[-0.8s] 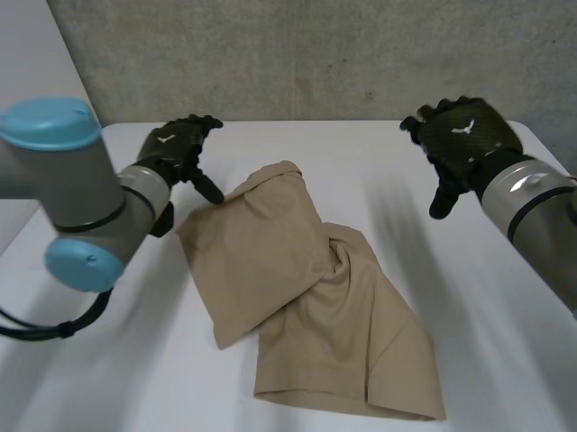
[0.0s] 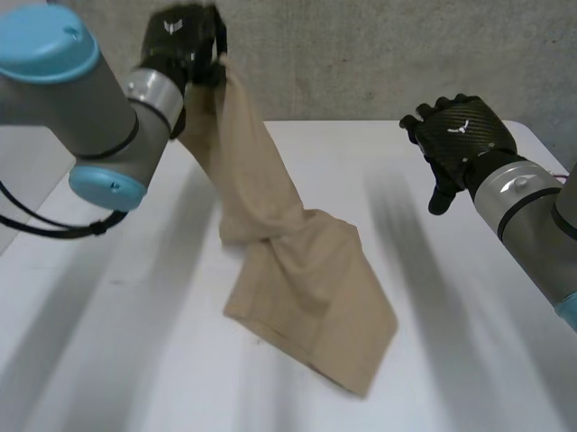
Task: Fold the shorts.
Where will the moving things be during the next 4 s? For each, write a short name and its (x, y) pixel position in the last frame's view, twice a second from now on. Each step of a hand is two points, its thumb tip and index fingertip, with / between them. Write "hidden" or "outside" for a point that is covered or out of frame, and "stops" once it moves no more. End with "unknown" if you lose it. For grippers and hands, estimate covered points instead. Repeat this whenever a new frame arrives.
tan shorts: (284, 243) (283, 253) (283, 263) (309, 257) (353, 241) (397, 225) (388, 265) (385, 276) (389, 275)
left robot hand: (219, 79)/(224, 58) (247, 140)/(253, 119) (274, 201)/(282, 180) outside outside outside (248, 233)/(257, 150) (278, 328)/(293, 254) (276, 297)/(285, 263)
right robot hand: (436, 211)/(402, 123) (424, 239)/(397, 154) (411, 267)/(392, 186) (422, 230)/(407, 159) (449, 151)/(436, 95) (476, 72)/(466, 31) (425, 151)/(406, 112) (413, 181)/(395, 144) (428, 196)/(407, 159)

